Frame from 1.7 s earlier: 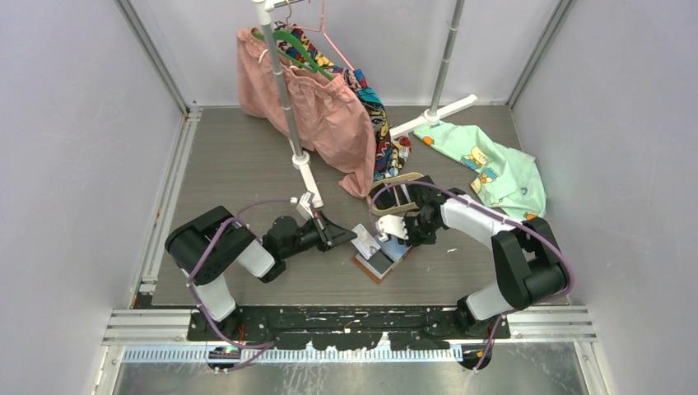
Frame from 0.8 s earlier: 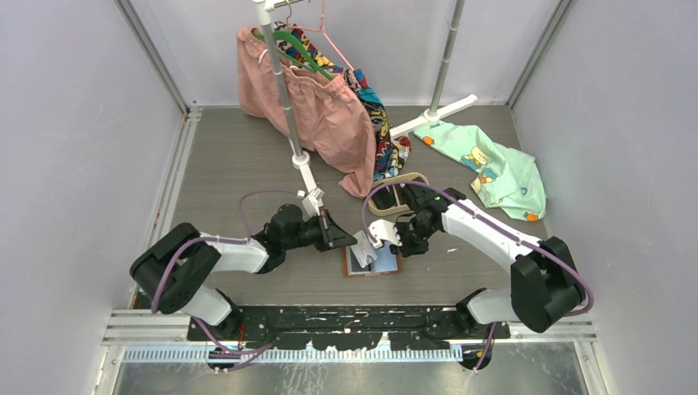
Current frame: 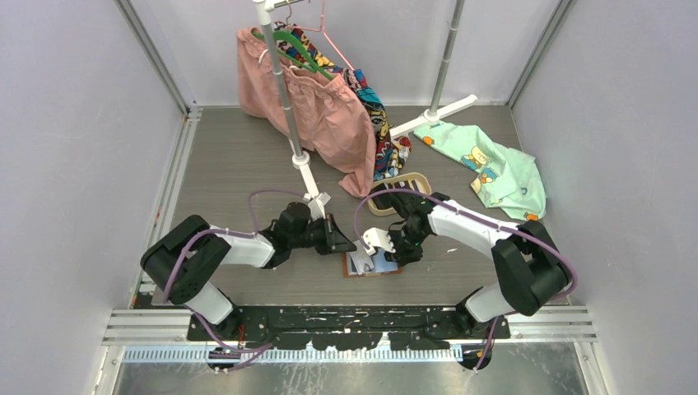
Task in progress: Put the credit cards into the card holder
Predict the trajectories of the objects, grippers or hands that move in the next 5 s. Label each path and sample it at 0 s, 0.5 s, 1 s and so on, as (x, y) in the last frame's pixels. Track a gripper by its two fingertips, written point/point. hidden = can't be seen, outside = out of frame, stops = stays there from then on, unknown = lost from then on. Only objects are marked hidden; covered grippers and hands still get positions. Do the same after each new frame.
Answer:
silver credit card: (361, 256) (363, 259) (365, 261) (368, 262) (370, 262) (373, 262) (374, 262) (376, 262) stops
robot's left gripper: (355, 248)/(355, 247) (357, 250)/(357, 249) (358, 250)/(358, 249) (360, 249)/(361, 249) (364, 250)/(364, 250) (366, 249)/(367, 249) stops
robot's right gripper: (400, 265)/(398, 259) (400, 266)/(398, 260) (401, 267)/(399, 261) (401, 267)/(399, 261) (401, 267)/(399, 261) (401, 267)/(398, 261) (401, 268)/(398, 261) (399, 267)/(396, 258) (368, 261)/(367, 258) (358, 260)/(358, 259) (366, 258)/(366, 257)

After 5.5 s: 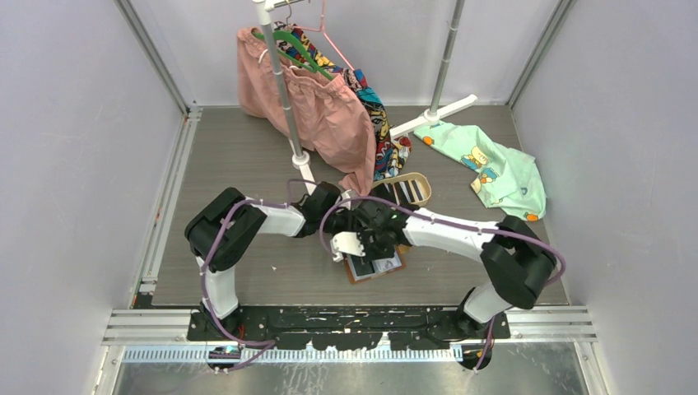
robot's left gripper: (367, 251)/(372, 249) (354, 235)/(359, 234) (320, 234)/(334, 240) (329, 256)/(342, 261) (330, 261)/(343, 265) (333, 263)/(345, 266) stops
robot's right gripper: (376, 256)/(375, 254) (381, 251)/(382, 243) (381, 245)/(387, 243) (383, 245)/(389, 244) (383, 247)/(391, 246) (380, 246)/(386, 247) (373, 240)/(377, 241) (365, 242)/(368, 244) (378, 245)/(384, 244) (380, 248)/(386, 248) (380, 241)/(387, 241)

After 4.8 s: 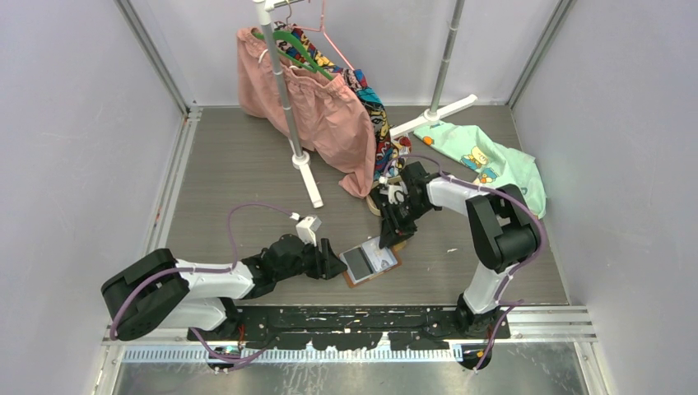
silver credit card: (381, 256) (380, 256) (380, 256) (373, 257) (368, 258) (362, 261) (357, 265) stops
robot's left gripper: (335, 263)/(346, 266) (337, 262)/(348, 265) (338, 263)/(349, 265) (339, 262)/(350, 264) (339, 262)/(349, 264) (338, 261)/(349, 264) (335, 262)/(346, 264) (328, 253)/(341, 256) (330, 231)/(346, 235) (338, 229)/(352, 232) (342, 224)/(353, 224)
robot's right gripper: (380, 246)/(387, 246) (380, 246)/(386, 246) (379, 248)/(385, 248) (372, 247)/(376, 248) (364, 249)/(368, 251) (358, 261)/(363, 262) (369, 258)/(372, 257) (380, 239)/(386, 232) (395, 180)/(412, 173) (387, 191)/(398, 193) (384, 195)/(393, 197)

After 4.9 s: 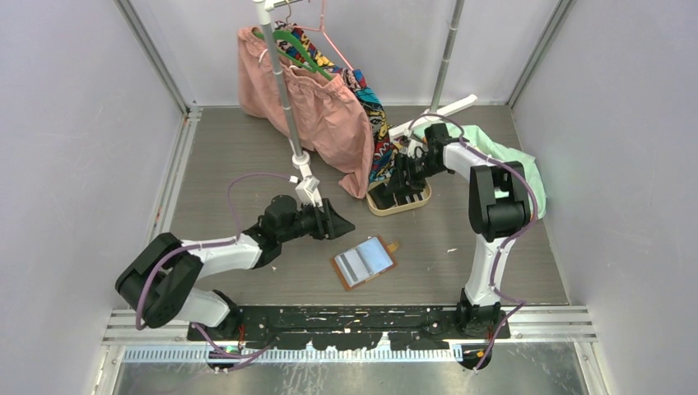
black credit card: (384, 196) (377, 196) (372, 197) (366, 200) (366, 200) (365, 199) (361, 197) stops
beige oval tray: (399, 195) (395, 196) (389, 199) (384, 200) (384, 200) (383, 200) (379, 199) stops
robot's left gripper: (342, 224)/(353, 225) (347, 222)/(357, 221) (351, 220)/(360, 219) (351, 220)/(359, 220) (350, 222)/(359, 221) (349, 223)/(358, 222) (350, 222)/(359, 221) (344, 216)/(354, 216) (340, 207)/(351, 207) stops
robot's right gripper: (385, 194)/(395, 196) (378, 194)/(384, 197) (374, 195)/(379, 198) (369, 198)/(372, 200) (374, 203)/(377, 205) (370, 204)/(373, 205) (364, 200)/(368, 203) (360, 199)/(362, 200) (362, 202)/(363, 202) (358, 199)/(360, 201) (356, 199)/(359, 202)

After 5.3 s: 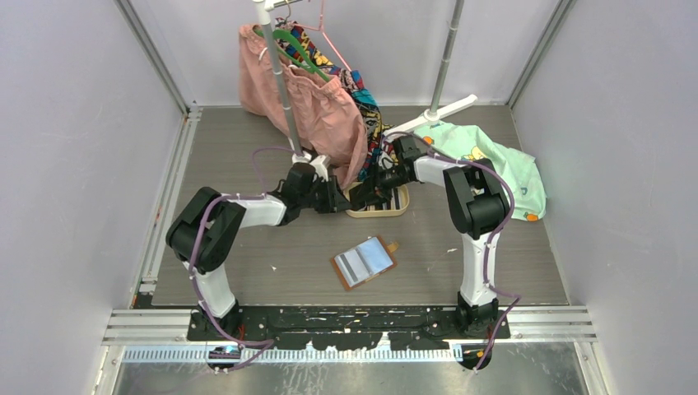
black credit card: (359, 196) (367, 196) (373, 198) (376, 199) (375, 199) (382, 195) (388, 194) (395, 191) (392, 191) (379, 198) (373, 207)
robot's left gripper: (345, 207)/(352, 206) (354, 208)/(361, 208) (357, 212)/(366, 213) (353, 212)/(362, 213) (352, 211)/(361, 212) (348, 210)/(357, 211) (344, 211)/(353, 212) (343, 213)/(352, 214) (347, 213)/(354, 213) (363, 205)/(367, 209) (368, 208)/(368, 209)
robot's right gripper: (353, 202)/(358, 205) (361, 202)/(363, 203) (376, 203)/(378, 205) (375, 204)/(379, 207) (380, 200)/(383, 202) (390, 197)/(390, 197) (393, 196)/(395, 197) (397, 196)/(397, 197) (404, 193)/(404, 193) (381, 203)/(381, 203) (380, 213)/(381, 208)

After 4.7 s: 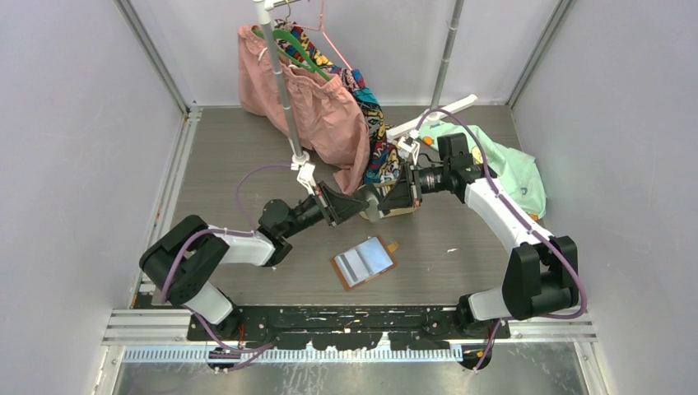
black credit card: (372, 203) (372, 215) (371, 230) (371, 247) (370, 249) (371, 252) (370, 256) (368, 258) stops
robot's left gripper: (367, 202)/(367, 202) (367, 223)/(367, 223) (370, 238)/(370, 239) (350, 233)/(356, 243) (335, 257)/(344, 259) (335, 269)/(345, 268) (337, 265)/(346, 264) (330, 263)/(343, 270) (343, 272)/(346, 295) (347, 266)/(350, 285) (350, 266)/(353, 281)
robot's right gripper: (378, 206)/(378, 206) (384, 227)/(384, 214) (381, 234)/(380, 230) (377, 238)/(377, 238) (376, 240)/(376, 240) (376, 243)/(376, 243) (376, 247)/(376, 247) (375, 250)/(375, 250) stops

